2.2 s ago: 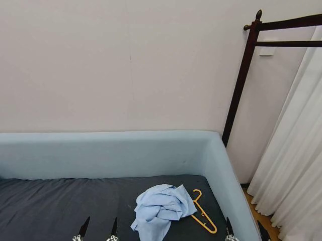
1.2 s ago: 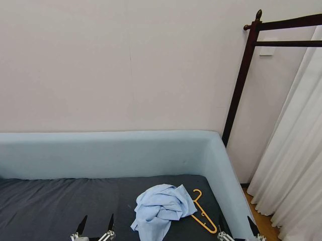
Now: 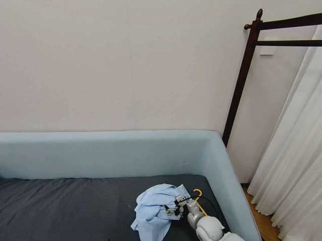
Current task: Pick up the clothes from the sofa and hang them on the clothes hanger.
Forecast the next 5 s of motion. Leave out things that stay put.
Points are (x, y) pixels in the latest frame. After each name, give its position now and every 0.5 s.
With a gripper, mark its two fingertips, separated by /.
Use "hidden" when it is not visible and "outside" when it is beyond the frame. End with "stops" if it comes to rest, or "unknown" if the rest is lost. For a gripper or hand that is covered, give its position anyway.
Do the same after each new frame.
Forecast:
light blue shirt: (161, 210) (161, 210) (161, 210) (158, 199) (149, 172) (143, 159) (145, 198) (152, 222) (160, 221) stops
robot's left gripper: outside outside outside/(103, 240) outside/(103, 240) outside/(103, 234) outside/(96, 234) outside/(99, 239) outside/(104, 239) outside/(106, 240) outside outside
robot's right gripper: (180, 197)/(166, 205) (172, 198)/(164, 207) (163, 199)/(161, 201) (165, 189)/(165, 189) (157, 126)/(157, 126) (120, 95)/(120, 95) (163, 170)/(163, 170) (193, 199)/(193, 199) (200, 204)/(198, 209) (200, 189)/(188, 195) (168, 192)/(154, 195)

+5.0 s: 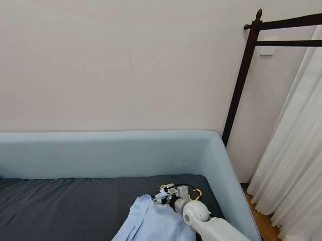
light blue shirt: (160, 221) (160, 221) (160, 221) (160, 221) (158, 219) (154, 214) (150, 210) (148, 208) (151, 210) (153, 211) (154, 212)
robot's right gripper: (168, 192)/(154, 195) (160, 194)/(146, 196) (156, 195)/(148, 197) (151, 200)/(150, 200) (151, 192)/(151, 192) (145, 139)/(145, 139) (153, 120)/(153, 120) (189, 199)/(189, 199) (190, 176)/(190, 176) (209, 191)/(204, 194) (210, 203)/(199, 216)

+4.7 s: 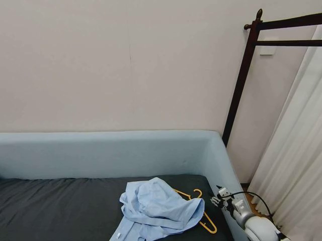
robot's right gripper: (217, 187)/(209, 192) (197, 214)/(186, 230) (183, 213)/(174, 230) (183, 214)/(176, 230) (184, 216)/(178, 232) (184, 208)/(180, 221) (186, 211)/(184, 223) (182, 215)/(182, 225) (180, 219)/(180, 222) (183, 217)/(183, 217) (178, 195)/(178, 195)

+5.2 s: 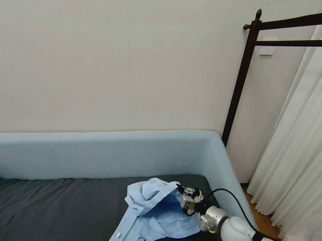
light blue shirt: (155, 212) (156, 211) (155, 210) (155, 209) (157, 210) (157, 210) (157, 209) (157, 208) (153, 198) (152, 166) (149, 145)
robot's left gripper: outside (98, 229)/(120, 236) (120, 222)/(137, 234) (134, 221)/(149, 230) (140, 212)/(154, 219) (144, 212)/(154, 217) (146, 210)/(149, 212) (136, 205)/(136, 205) (123, 156)/(123, 157) (123, 111)/(123, 111) (110, 99)/(110, 99)
robot's right gripper: (178, 187)/(177, 187) (175, 177)/(175, 177) (175, 173)/(175, 173) (177, 172)/(177, 172) (179, 174)/(179, 174) (179, 175)/(179, 175) (182, 176)/(182, 176) (187, 174)/(187, 174) (187, 155)/(187, 155) (190, 111)/(190, 111) (179, 92)/(179, 92)

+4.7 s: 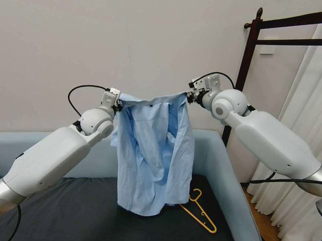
light blue shirt: (153, 152) (146, 141) (138, 167) (130, 198) (136, 214) (136, 214) (135, 215) (134, 216) stops
orange plastic hanger: (191, 207) (191, 207) (191, 207) (191, 207) (191, 207) (191, 207) (191, 207) (191, 207) (191, 207) (191, 207) (193, 198)
robot's left gripper: (117, 99)/(117, 99) (102, 95)/(102, 95) (85, 94)/(85, 94) (86, 150)/(87, 150) (101, 179)/(102, 179) (105, 179)/(105, 179) (109, 185)/(109, 185) (108, 189)/(108, 189) (107, 190)/(107, 190) stops
robot's right gripper: (187, 93)/(186, 93) (177, 92)/(176, 92) (178, 90)/(178, 90) (162, 154)/(162, 154) (159, 179)/(159, 179) (168, 178)/(165, 181) (202, 187)/(192, 193) (207, 201)/(194, 206) (206, 204)/(197, 207) (203, 209)/(201, 210) (206, 203)/(205, 204)

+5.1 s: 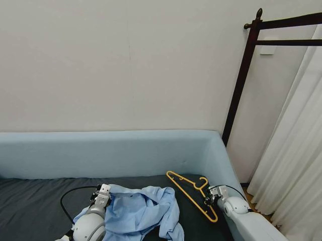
light blue shirt: (132, 216) (132, 215) (133, 214) (134, 214) (135, 214) (136, 212) (134, 210) (130, 205) (129, 204) (133, 204) (133, 203)
orange plastic hanger: (194, 194) (196, 186) (176, 208) (160, 210) (152, 209) (155, 197) (149, 189) (142, 183) (140, 179) (146, 177) (145, 178)
robot's left gripper: (105, 189)/(105, 189) (104, 186)/(105, 186) (104, 187)/(104, 187) (110, 187)/(110, 187) (112, 186)/(112, 186) (114, 187)/(114, 187) (118, 177)/(118, 177) (128, 173)/(128, 173) (130, 164)/(130, 164) (132, 165)/(132, 165) (144, 169)/(144, 169)
robot's right gripper: (205, 198)/(205, 198) (212, 186)/(211, 187) (199, 206)/(198, 206) (174, 218)/(174, 219) (169, 209)/(169, 209) (173, 203)/(173, 204) (163, 188)/(163, 189) (159, 183)/(158, 184) (156, 180)/(155, 181) (162, 177)/(161, 177) (163, 175)/(163, 176)

